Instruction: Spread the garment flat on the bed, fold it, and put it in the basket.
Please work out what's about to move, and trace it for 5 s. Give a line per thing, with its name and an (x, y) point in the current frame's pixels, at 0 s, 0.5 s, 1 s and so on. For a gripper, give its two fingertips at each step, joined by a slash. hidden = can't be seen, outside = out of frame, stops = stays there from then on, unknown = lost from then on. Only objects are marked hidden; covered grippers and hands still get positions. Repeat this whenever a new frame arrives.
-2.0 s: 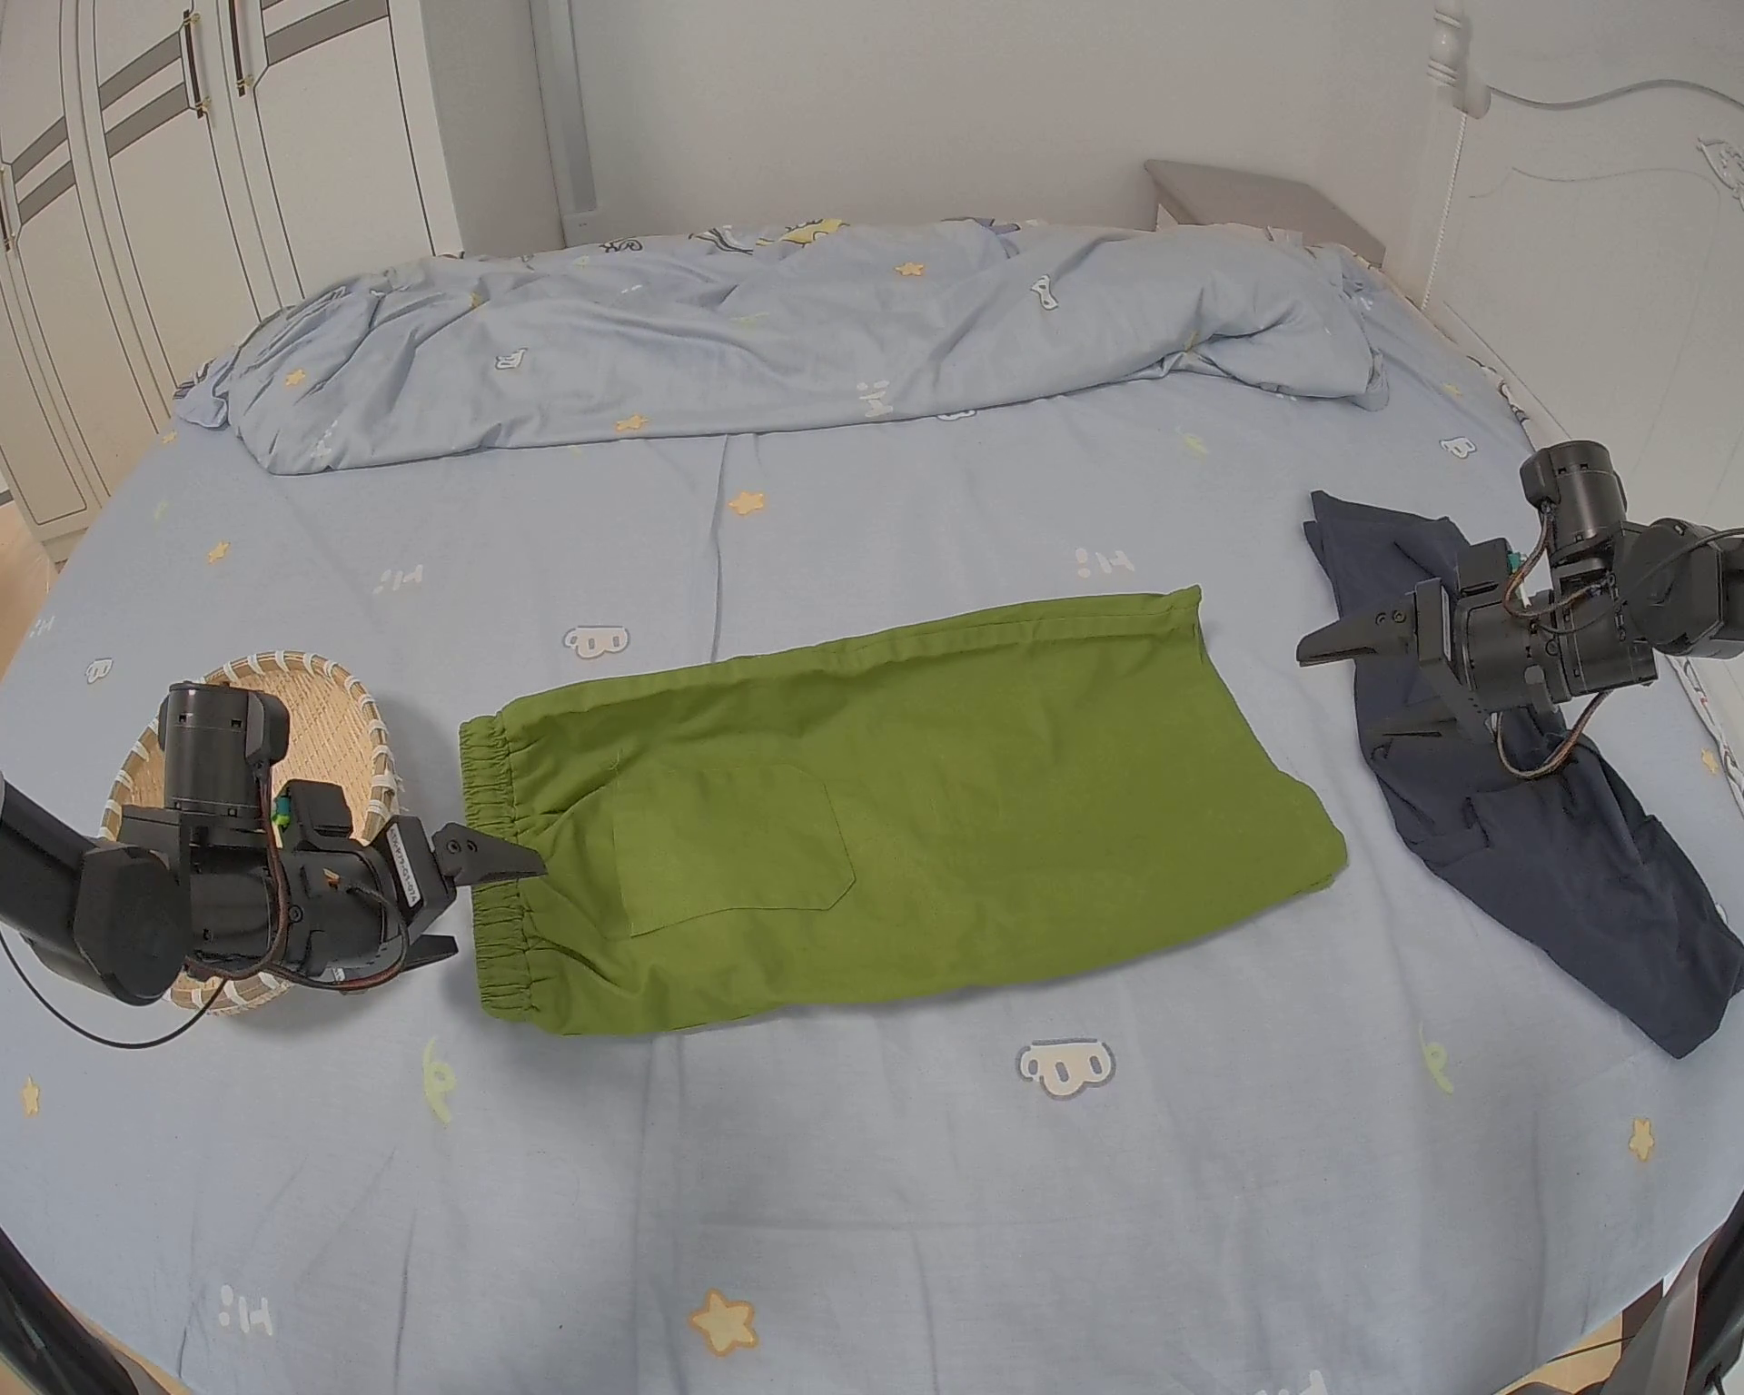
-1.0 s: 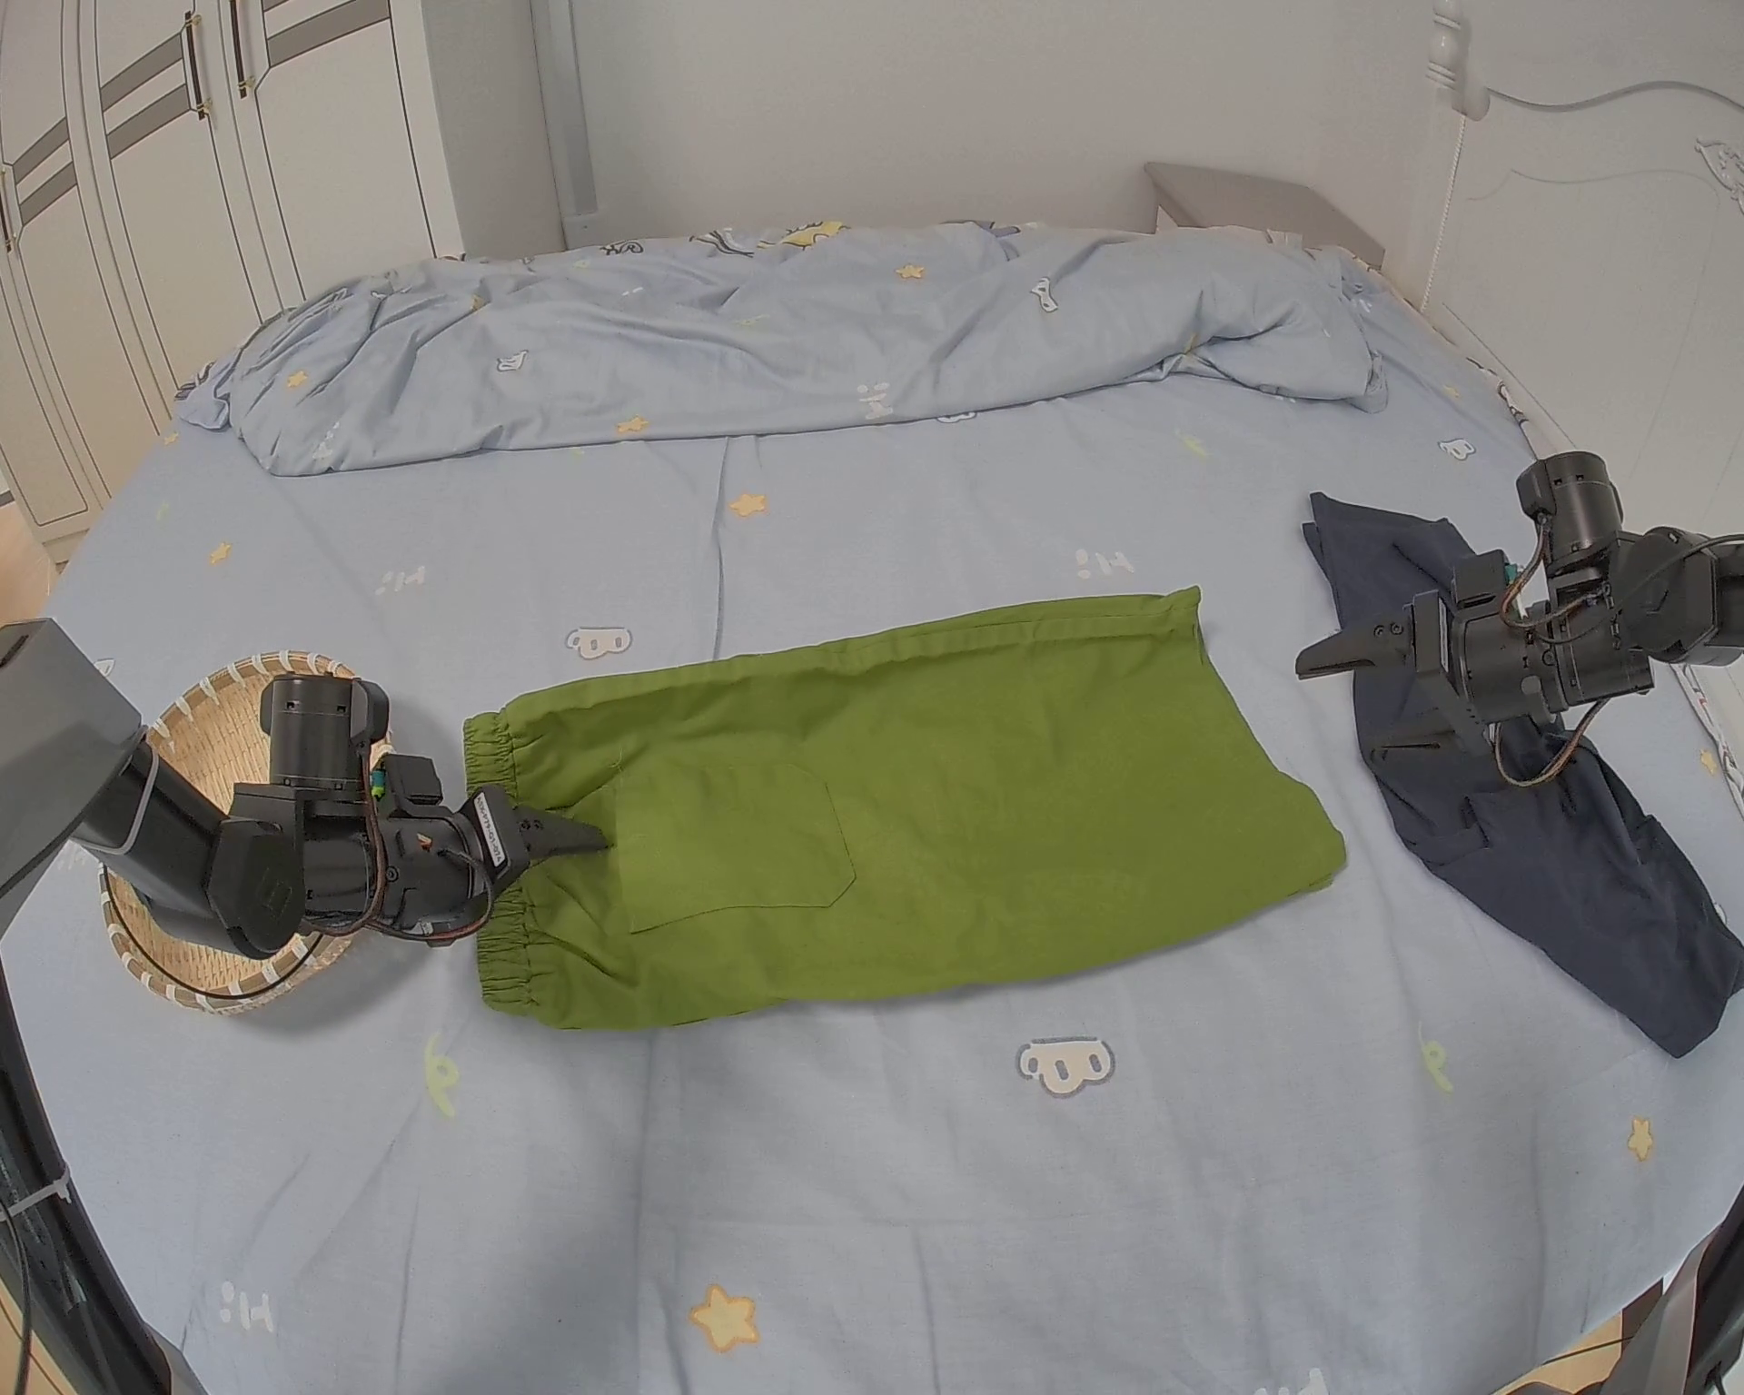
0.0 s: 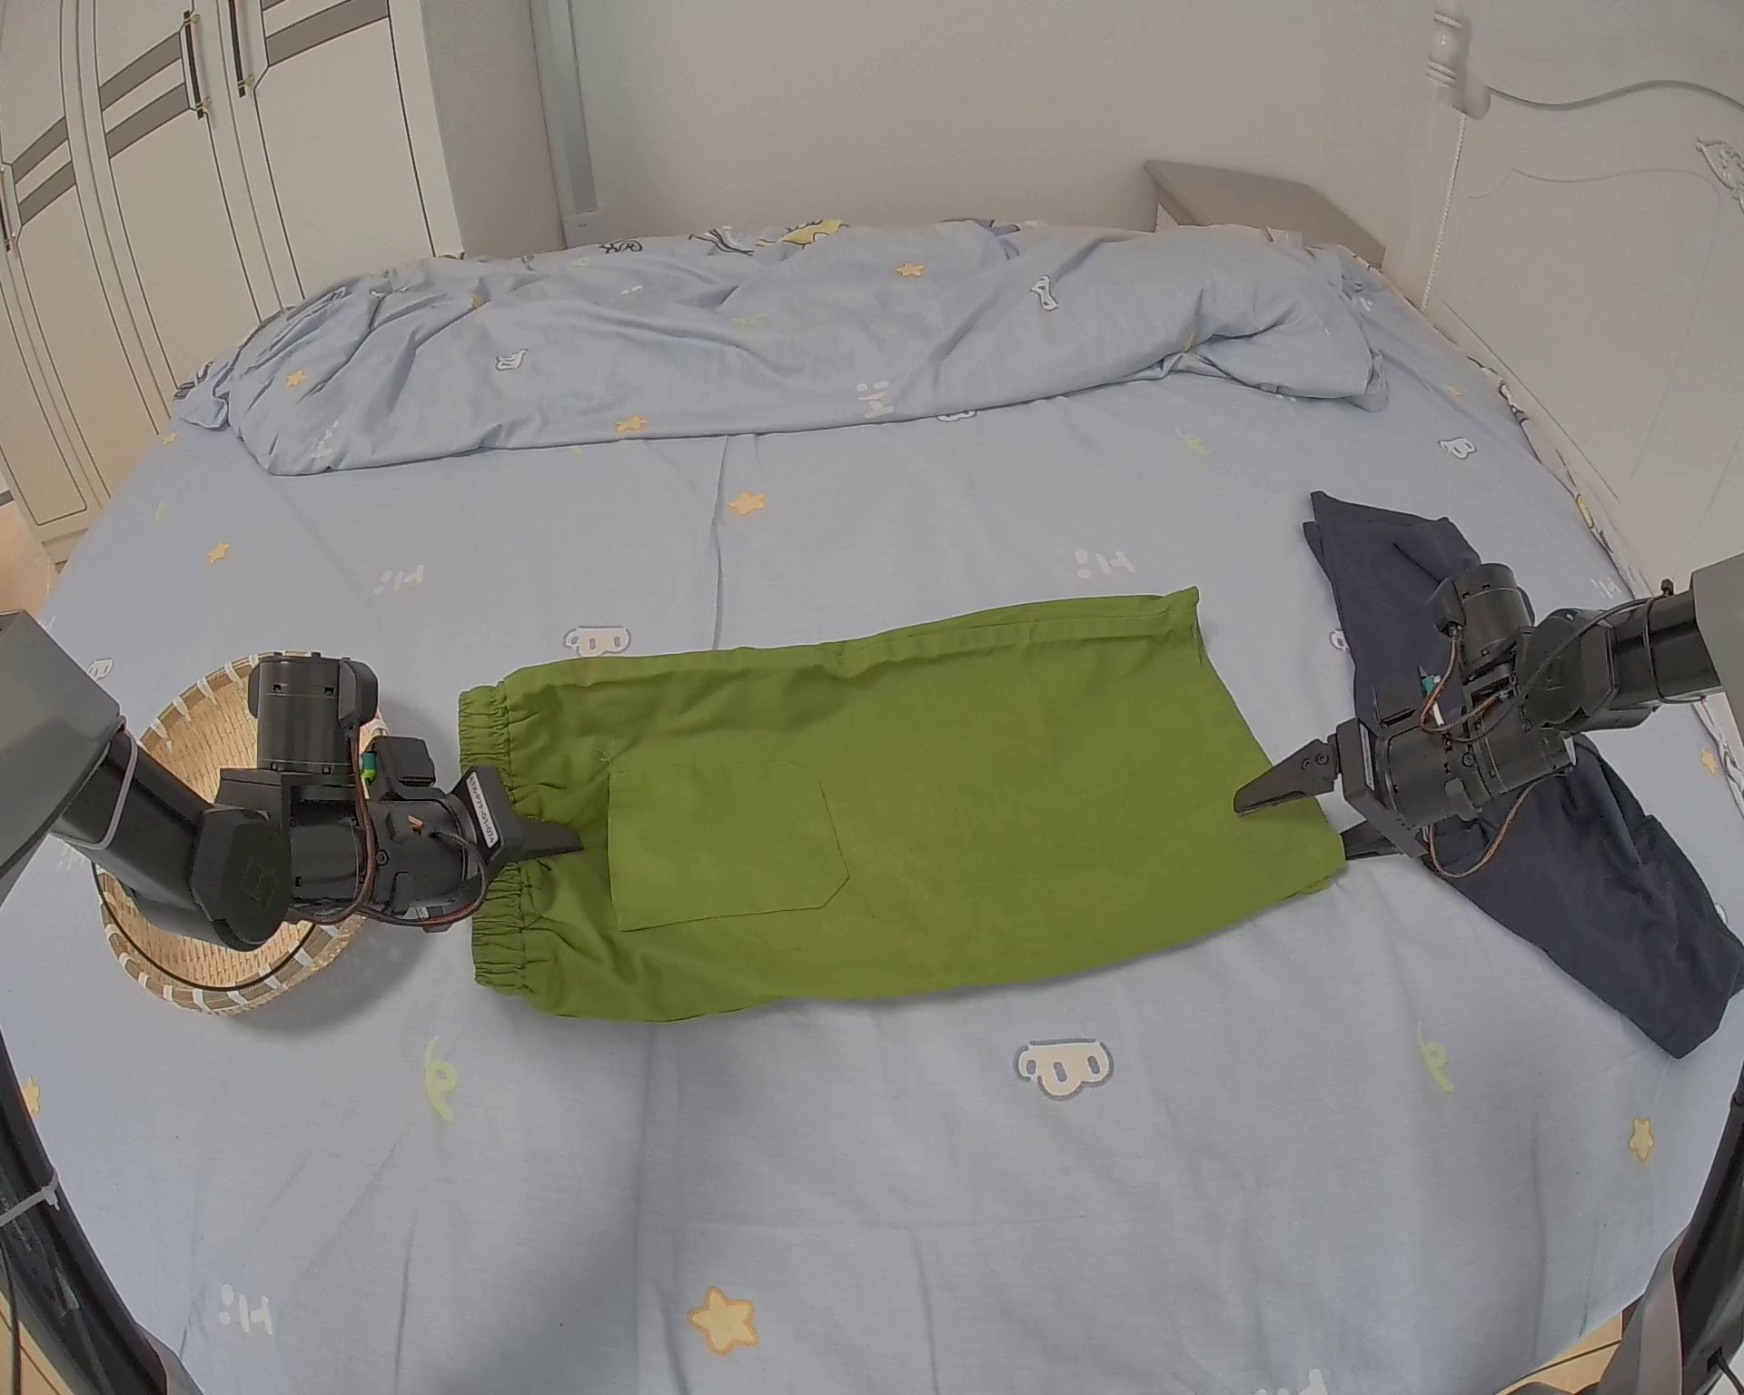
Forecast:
green shorts: (888, 809) (886, 809) (895, 862) (913, 1003) (907, 1112) (853, 1117) (787, 1110) (777, 1079) (831, 1077) (899, 1101) (967, 1126)
robot's left gripper: (561, 840)/(573, 828) (559, 839)/(571, 828) (551, 862)/(564, 850) (532, 992)/(546, 982) (516, 1098)/(531, 1091) (492, 1105)/(508, 1098) (355, 997)/(371, 991) (449, 906)/(474, 902) (743, 919)/(783, 918) (923, 962)/(1096, 951) (1084, 983)/(1328, 895)
robot's right gripper: (1241, 807)/(1312, 855) (1278, 836)/(1285, 841) (1319, 875)/(1326, 880) (1378, 1090)/(1387, 1093) (1397, 1194)/(1416, 1195) (1369, 1039)/(1446, 1066) (1350, 882)/(1426, 928) stops

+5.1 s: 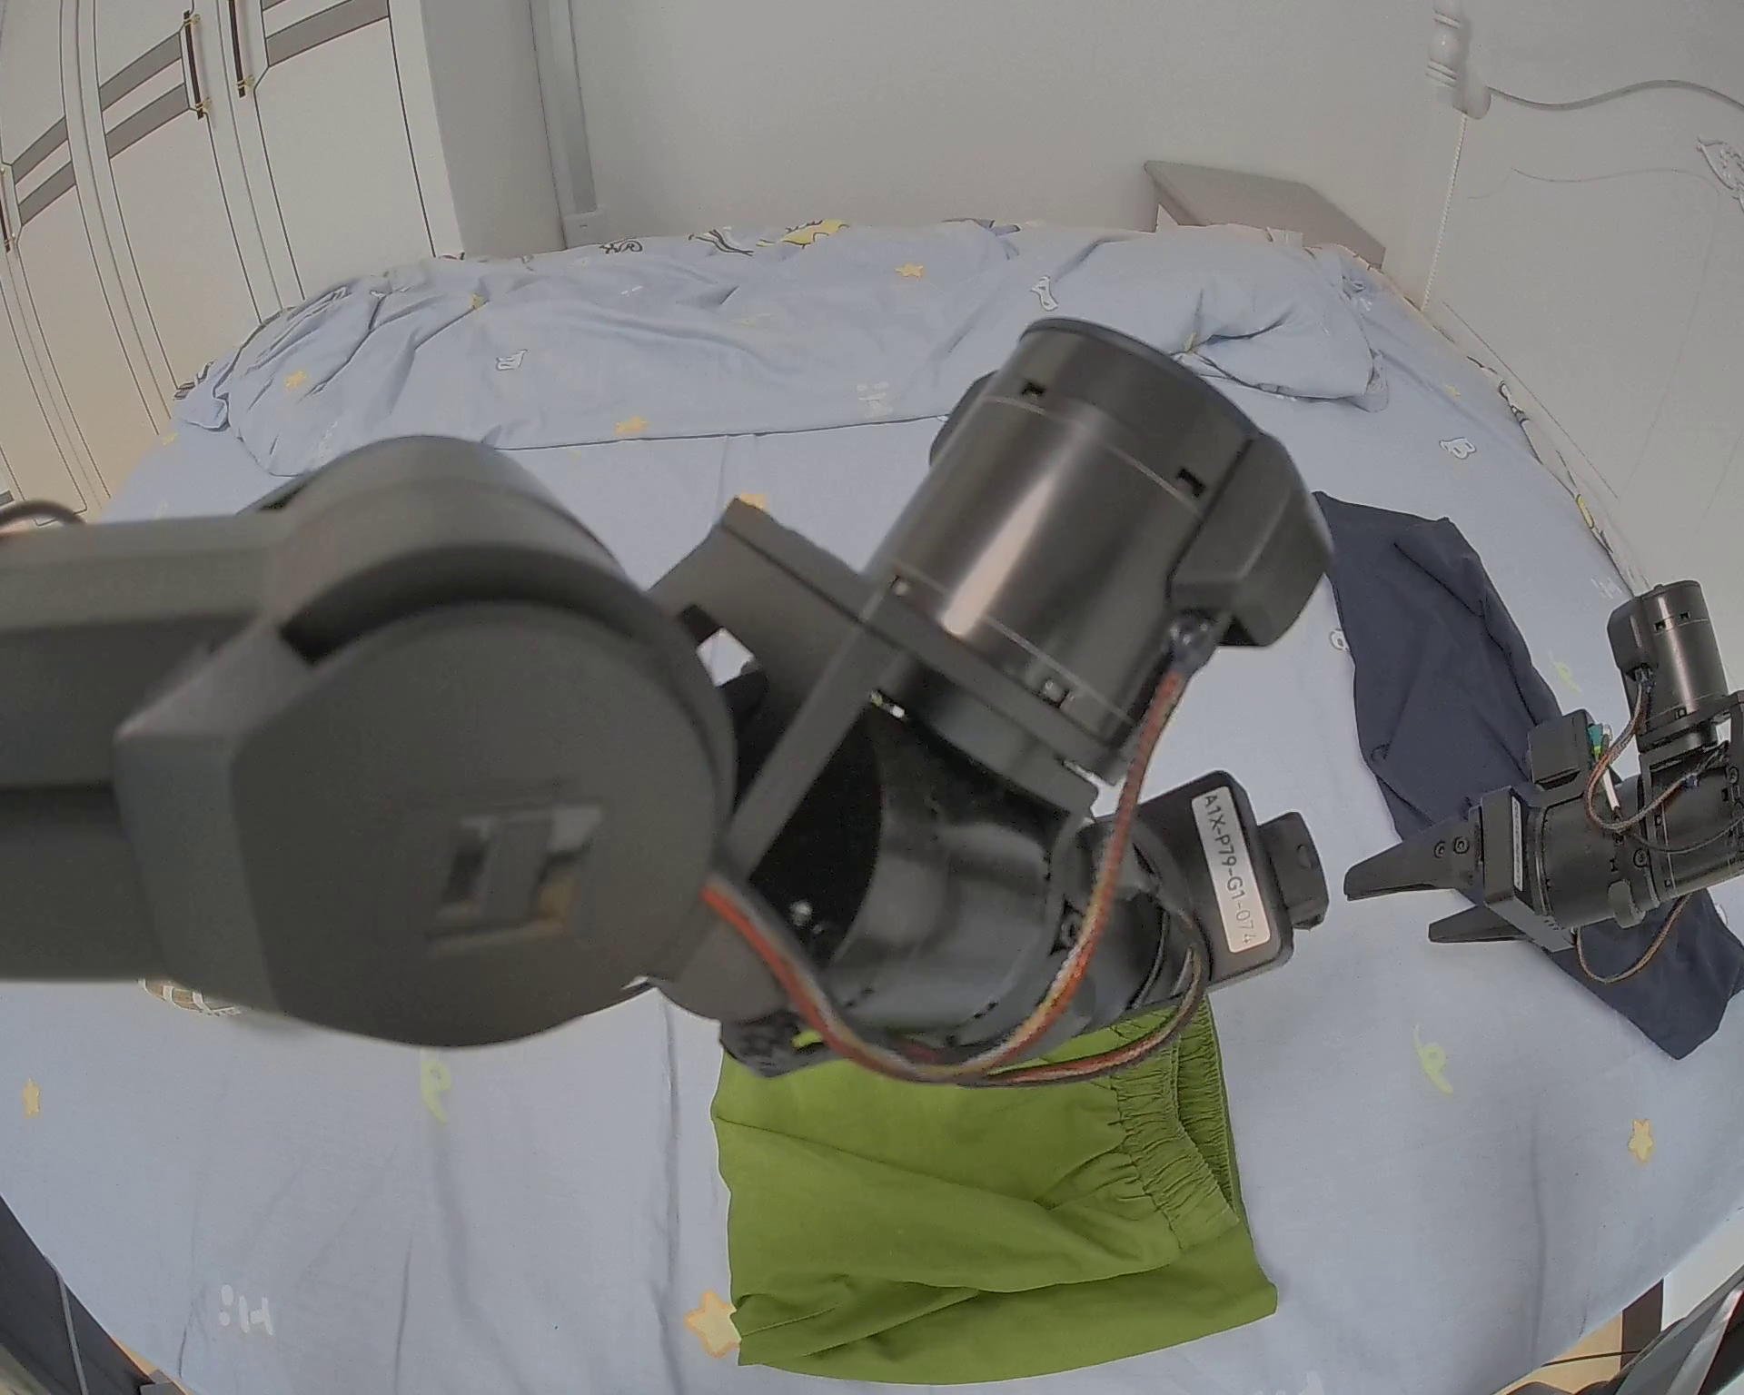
green shorts: (981, 1131) (981, 1131) (981, 1131) (981, 1131) (1000, 1131) (1019, 1131) (1036, 1133) (1036, 1133) (1036, 1133) (1036, 1133) (1001, 1123)
robot's left gripper: (1065, 978)/(1307, 889) (729, 977)/(886, 910) (562, 1025)/(648, 981) (560, 995)/(645, 951) (555, 978)/(640, 933) (586, 1000)/(674, 963) (661, 1065)/(759, 1041) (731, 1119)/(837, 1108) (833, 1123)/(945, 1126) (887, 1128)/(998, 1136) (915, 1124)/(928, 1125)
robot's right gripper: (1352, 887)/(1435, 929) (1306, 912)/(1388, 949) (1184, 1138)/(1279, 1137) (1138, 1215)/(1239, 1208) (1153, 1214)/(1174, 1214) (1236, 1224)/(1248, 1223) (1243, 1236)/(1295, 1236) (1235, 1027)/(1322, 1056) (1259, 977)/(1341, 1014) (1303, 922)/(1376, 967) (1315, 897)/(1386, 945)

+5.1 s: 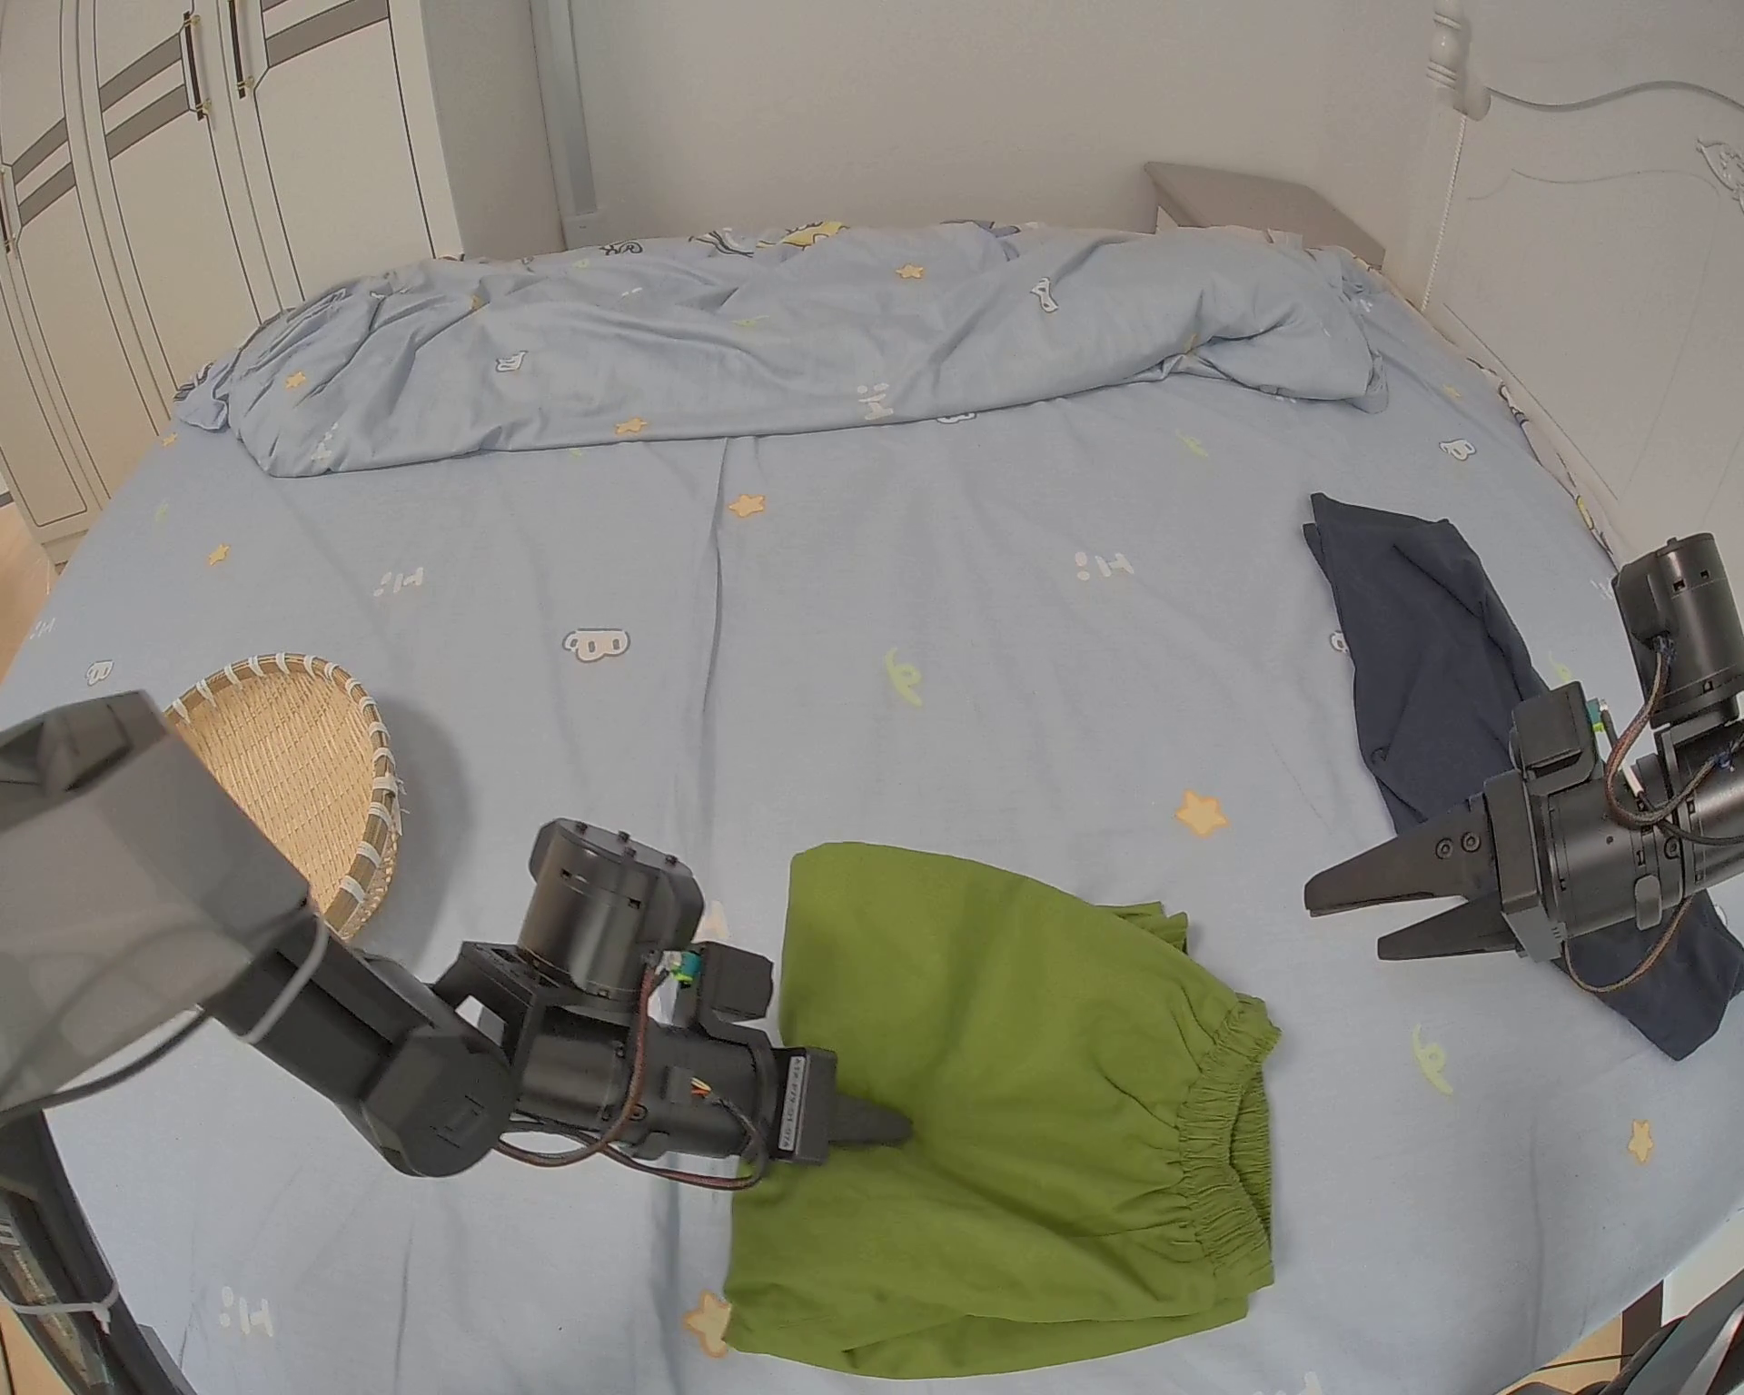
green shorts: (992, 1120) (807, 1058) (724, 983) (711, 950) (704, 942) (723, 942) (691, 853) (546, 705) (443, 676) (449, 757) (454, 839)
woven basket: (248, 831) (248, 831) (253, 815) (281, 791) (331, 793) (386, 804) (398, 806) (398, 806) (403, 815) (417, 836) (430, 857)
robot's left gripper: (896, 1109)/(909, 1110) (678, 1005)/(691, 1003) (659, 944)/(672, 941) (654, 897)/(667, 893) (649, 895)/(661, 891) (667, 906)/(680, 906) (675, 815)/(688, 822) (513, 634)/(525, 641) (327, 568)/(337, 568) (353, 805)/(363, 804) (418, 925)/(429, 924)
robot's right gripper: (1313, 900)/(1383, 946) (1306, 908)/(1373, 939) (1306, 920)/(1373, 950) (1307, 921)/(1374, 951) (1308, 920)/(1375, 950) (1316, 914)/(1381, 944) (1326, 906)/(1389, 935) (1345, 891)/(1403, 919) stops

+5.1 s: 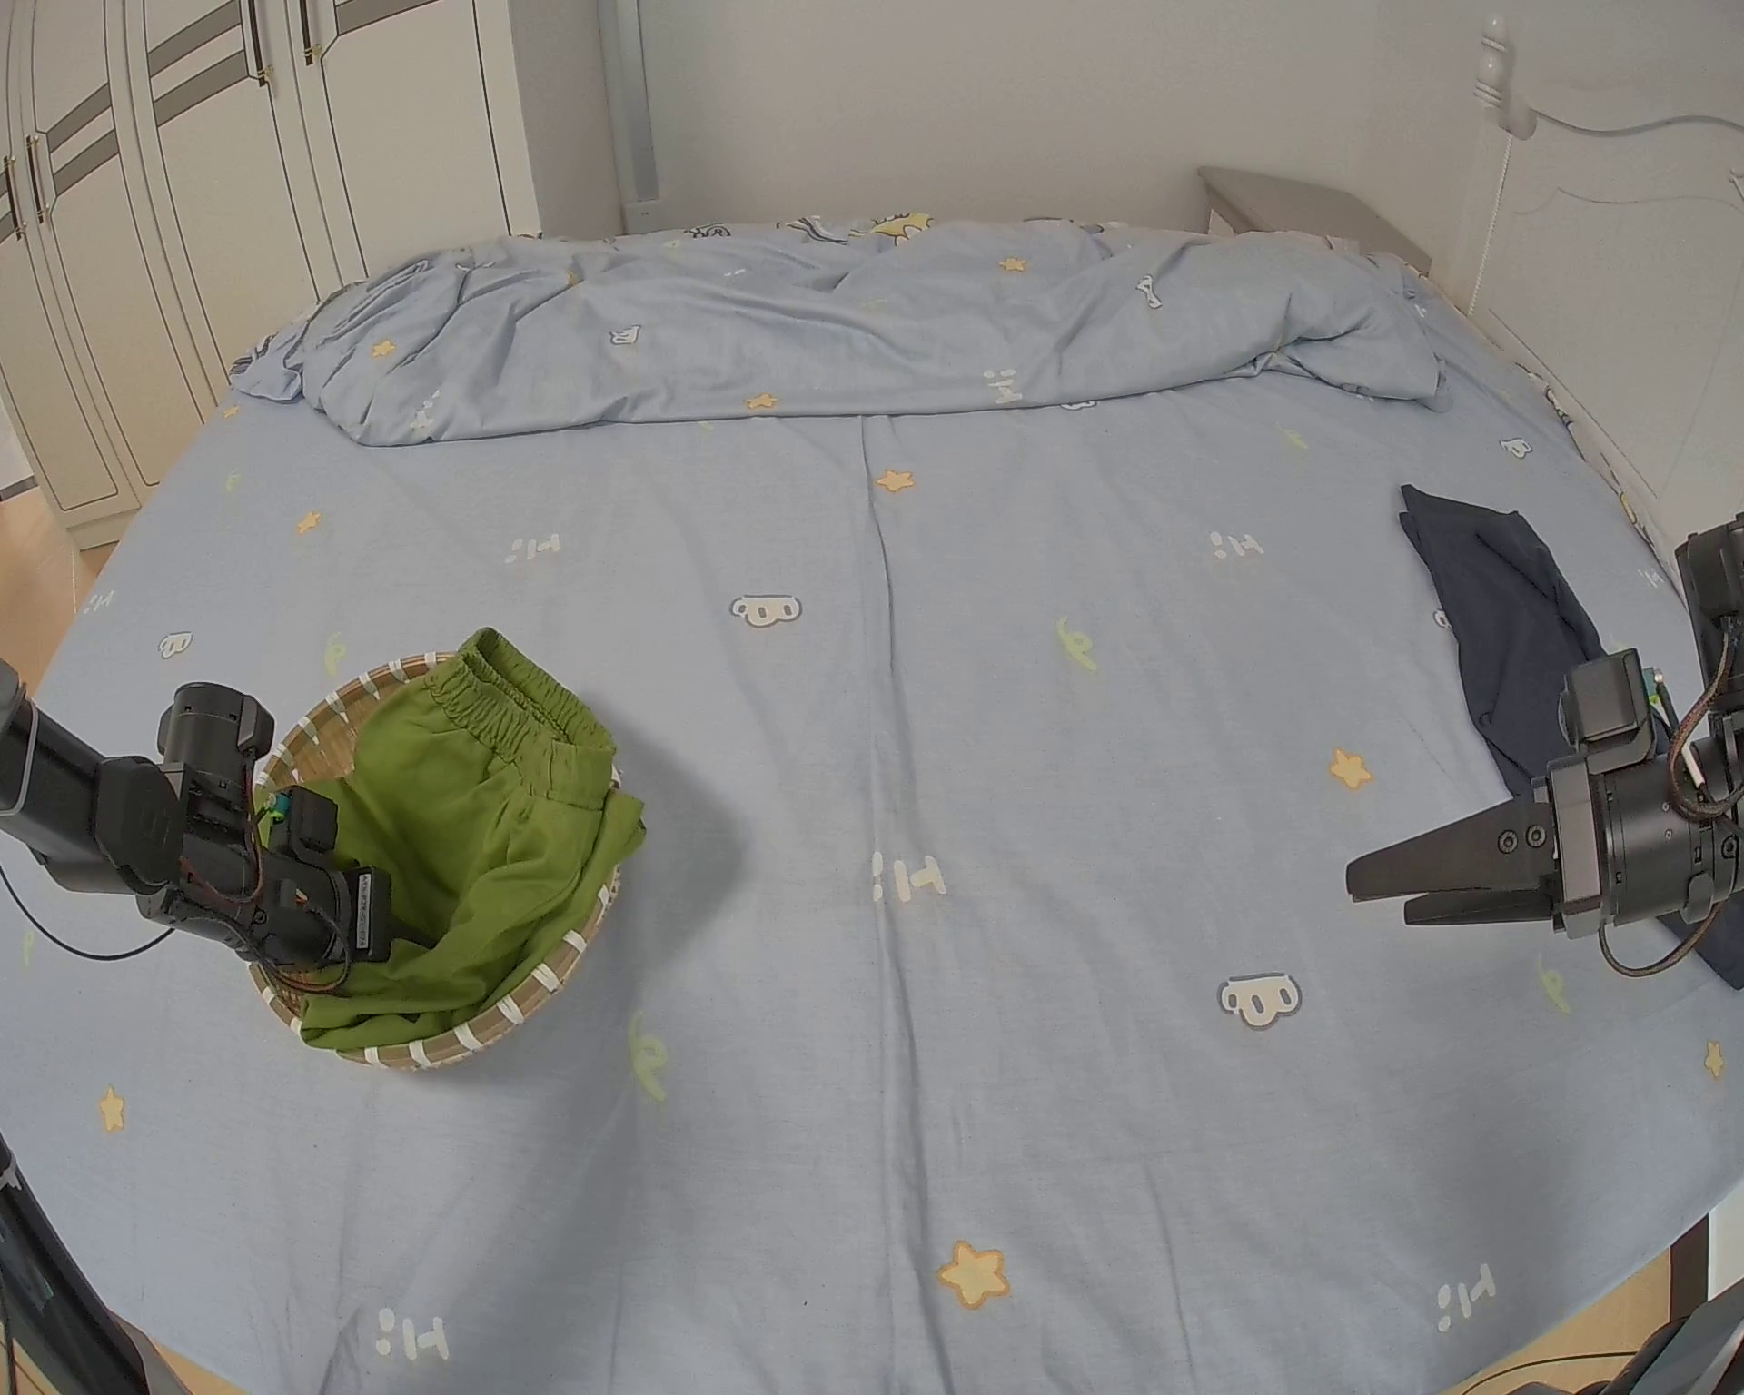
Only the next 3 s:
green shorts: (455, 856) (451, 909) stops
woven basket: (433, 861) (434, 912) stops
robot's left gripper: (424, 940)/(435, 939) (409, 996)/(420, 996) (344, 968)/(432, 971) (242, 864)/(346, 870) (116, 950)/(228, 1014) (152, 1210)/(290, 1336) (70, 1175)/(189, 1232)
robot's right gripper: (1355, 883)/(1410, 912) (1356, 883)/(1411, 911) (1359, 882)/(1414, 910) (1376, 877)/(1434, 902) (1563, 1053)/(1602, 1007) (1577, 1292)/(1646, 1191) (1619, 1165)/(1712, 1108)

